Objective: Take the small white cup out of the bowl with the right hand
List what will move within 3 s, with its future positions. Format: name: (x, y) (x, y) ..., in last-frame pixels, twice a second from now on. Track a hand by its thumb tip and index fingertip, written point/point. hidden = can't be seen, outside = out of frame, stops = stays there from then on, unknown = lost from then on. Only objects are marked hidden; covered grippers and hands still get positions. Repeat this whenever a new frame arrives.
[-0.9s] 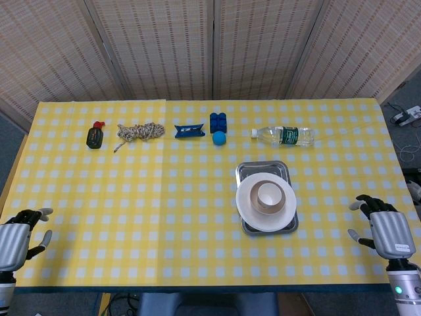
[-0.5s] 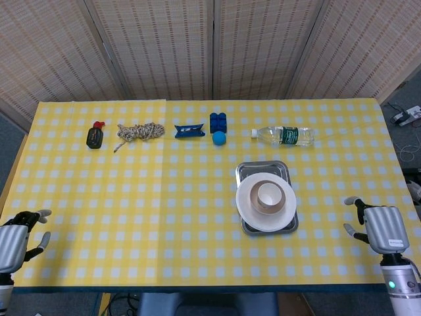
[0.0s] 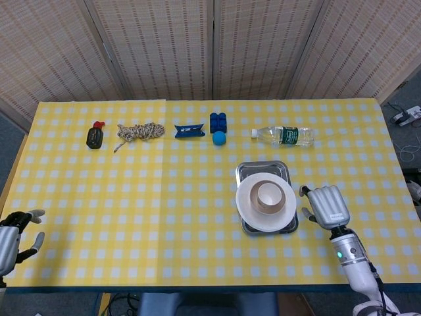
small white cup: (269, 195) (269, 195) (268, 195) (263, 193) (230, 206) (217, 214) (210, 213)
left hand: (43, 232)/(45, 212) (41, 233)/(43, 213) (40, 234)/(42, 213) (38, 234)/(40, 213) (28, 233)/(28, 212) (21, 232)/(20, 211) (20, 232)/(19, 211)
right hand: (303, 209)/(301, 194) (285, 209)/(281, 194) (276, 208)/(272, 194) (270, 207)/(266, 195) (240, 222)/(234, 210) (226, 228)/(217, 212) (225, 229)/(209, 207)

